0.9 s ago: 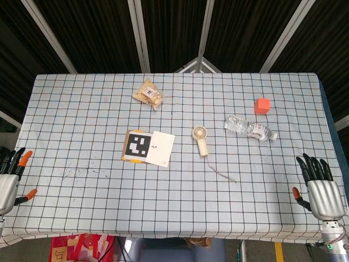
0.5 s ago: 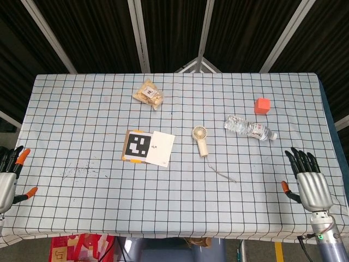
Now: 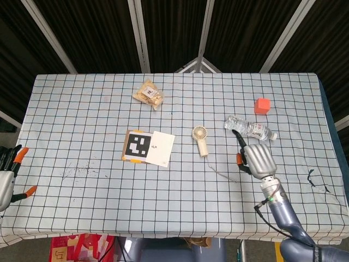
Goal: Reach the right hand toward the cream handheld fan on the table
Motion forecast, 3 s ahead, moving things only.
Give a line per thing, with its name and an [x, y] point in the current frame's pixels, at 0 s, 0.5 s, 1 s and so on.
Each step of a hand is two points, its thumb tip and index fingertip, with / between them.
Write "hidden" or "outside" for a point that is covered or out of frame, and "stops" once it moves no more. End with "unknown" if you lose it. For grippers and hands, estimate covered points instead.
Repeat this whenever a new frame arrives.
right robot hand: [238, 154]/[233, 130] [212, 156]/[204, 137] [210, 156]/[202, 138] [210, 157]/[203, 140] [209, 158]/[202, 141] stops

